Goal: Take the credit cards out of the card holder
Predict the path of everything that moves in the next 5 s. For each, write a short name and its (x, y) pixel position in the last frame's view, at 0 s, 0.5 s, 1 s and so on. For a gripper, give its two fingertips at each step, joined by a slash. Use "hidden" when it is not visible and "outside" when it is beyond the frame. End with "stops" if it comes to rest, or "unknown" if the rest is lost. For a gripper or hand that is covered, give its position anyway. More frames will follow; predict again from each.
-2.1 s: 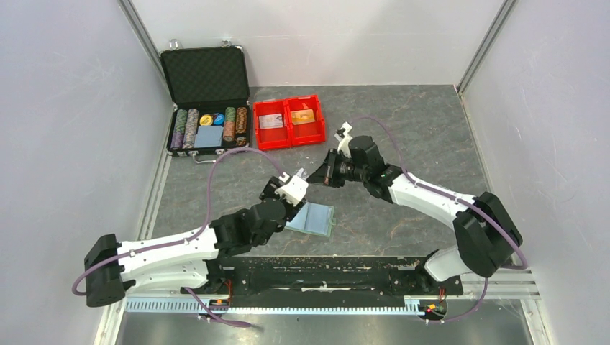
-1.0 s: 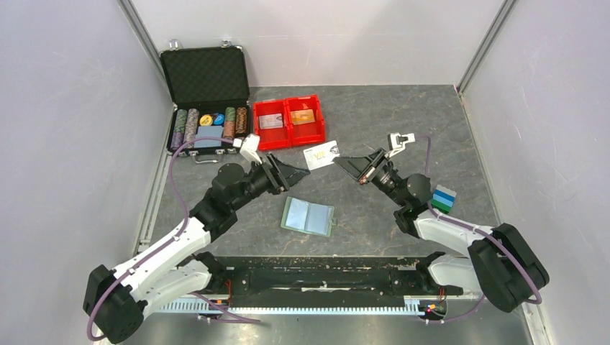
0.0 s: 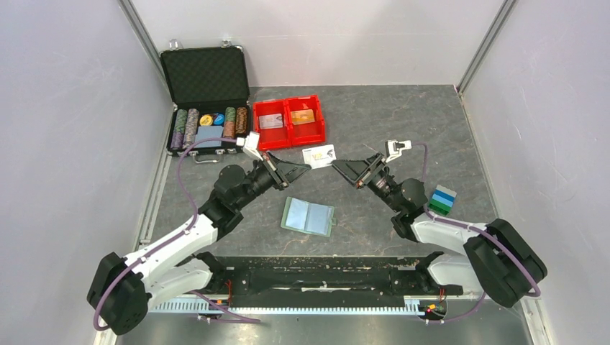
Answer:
white credit card: (319, 156) (286, 133) (269, 125) (272, 115) (273, 117) stops
robot's left gripper: (309, 165)/(309, 165) (279, 140)/(279, 140) (262, 131)/(262, 131) (268, 116)/(268, 116) (270, 118)/(270, 118) (269, 119)/(269, 119) (267, 115)/(270, 113) (265, 115)/(272, 112) (285, 173)/(293, 171) (301, 208)/(307, 207) (298, 219)/(303, 219)
robot's right gripper: (332, 161)/(332, 162) (332, 179)/(341, 175) (338, 183)/(355, 176) (342, 179)/(362, 172) (341, 181)/(361, 175) (336, 181)/(356, 175) (336, 180)/(356, 175) (337, 184)/(358, 182) (334, 202)/(350, 201) (316, 218)/(328, 215) (318, 222)/(327, 221)

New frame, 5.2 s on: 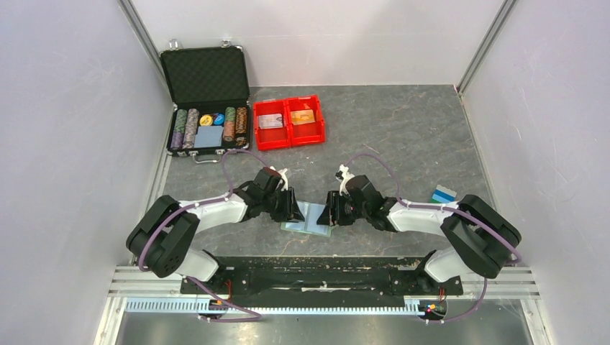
robot's left gripper: (299, 220)/(304, 219) (300, 220)/(304, 219) (300, 220)/(305, 219) (299, 220)/(304, 219) (283, 214)/(290, 211) (280, 219)/(285, 216) (285, 222)/(288, 221) (275, 219)/(282, 216) (275, 215)/(279, 213) (282, 215)/(282, 215) (283, 216)/(283, 216)
robot's right gripper: (318, 221)/(327, 221) (315, 219)/(323, 219) (314, 217)/(318, 217) (310, 214)/(313, 214) (309, 213)/(312, 213) (299, 214)/(304, 213) (294, 213)/(300, 212) (290, 212)/(298, 211) (291, 212)/(297, 211) (294, 209)/(300, 208) (296, 209)/(303, 208)

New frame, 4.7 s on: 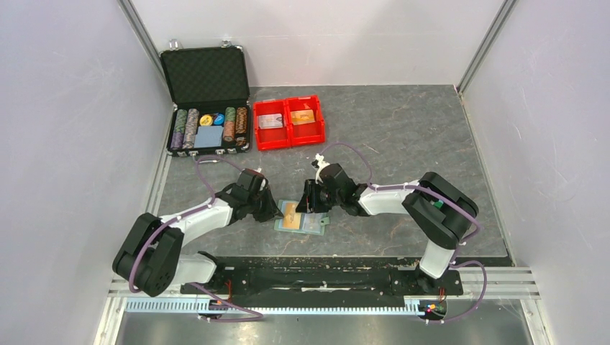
orange credit card: (293, 215) (294, 215) (300, 215) (307, 213) (311, 211) (315, 210) (318, 209) (315, 210) (308, 222) (304, 228) (303, 228)
robot's left gripper: (282, 216)/(282, 216) (283, 216)/(283, 216) (285, 216)/(285, 216) (285, 216)/(285, 216) (284, 218)/(285, 218) (284, 218)/(285, 218) (283, 220)/(285, 219) (283, 201)/(291, 198) (292, 198)/(300, 198) (299, 207)/(304, 208) (303, 211)/(303, 211)
robot's right gripper: (297, 210)/(304, 209) (297, 209)/(302, 208) (303, 208)/(303, 208) (312, 205)/(312, 205) (311, 206)/(311, 206) (316, 205)/(316, 205) (323, 202)/(323, 202) (318, 198)/(318, 198) (311, 217)/(311, 217) stops

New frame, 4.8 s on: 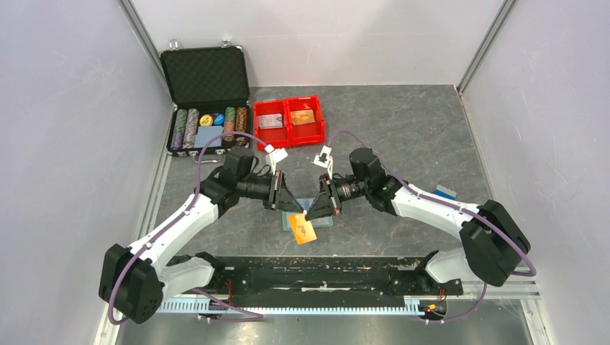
orange credit card: (303, 228) (303, 230) (306, 216) (301, 189) (294, 176) (292, 174) (291, 172) (295, 158) (301, 128) (303, 112) (304, 112)
robot's left gripper: (302, 210)/(303, 210) (303, 213)/(303, 213) (305, 201)/(305, 201) (290, 173)/(290, 173) (277, 165)/(277, 165) (275, 165)/(275, 165) (274, 164)/(274, 164) (272, 173)/(277, 164) (258, 183)/(279, 176) (233, 189)/(258, 185) (230, 189)/(255, 185)
robot's right gripper: (306, 217)/(306, 217) (306, 219)/(306, 219) (312, 209)/(314, 206) (319, 191)/(321, 190) (308, 181)/(309, 183) (303, 177)/(303, 178) (304, 176)/(304, 176) (305, 172)/(305, 172) (310, 122)/(310, 122) (316, 109)/(316, 109) (314, 110)/(314, 110)

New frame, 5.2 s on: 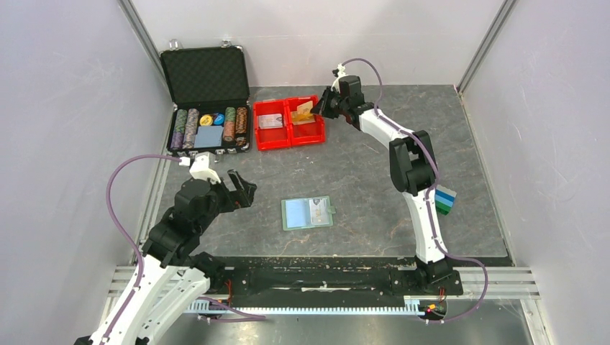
robot's left gripper: (229, 189)/(254, 185) (229, 190)/(254, 185) (228, 190)/(253, 185) (228, 190)/(253, 185) (230, 191)/(255, 186) (234, 192)/(259, 188) (261, 206)/(281, 204) (281, 213)/(293, 210) (284, 215)/(292, 212) (285, 217)/(292, 214) (289, 216)/(295, 213)
robot's right gripper: (313, 111)/(313, 111) (310, 111)/(310, 111) (309, 106)/(311, 107) (308, 100)/(315, 102) (324, 116)/(334, 117) (323, 188)/(333, 185) (324, 211)/(330, 210) (321, 211)/(325, 210) (312, 217)/(322, 214) (314, 208)/(326, 205) (317, 210)/(325, 208)

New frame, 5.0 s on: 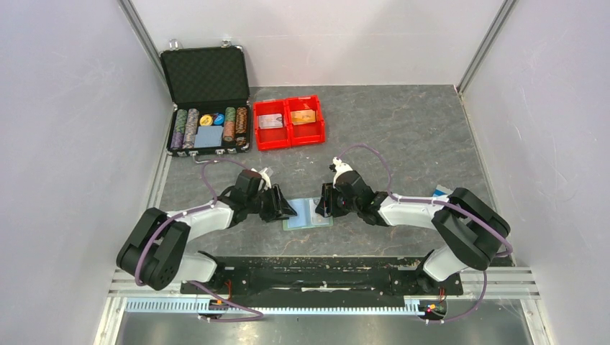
robot's left gripper: (289, 216)/(296, 213) (292, 214)/(299, 210) (291, 203)/(299, 200) (299, 208)/(304, 205) (299, 212)/(303, 210) (299, 212)/(303, 209) (299, 213)/(304, 210) (302, 213)/(306, 211) stops

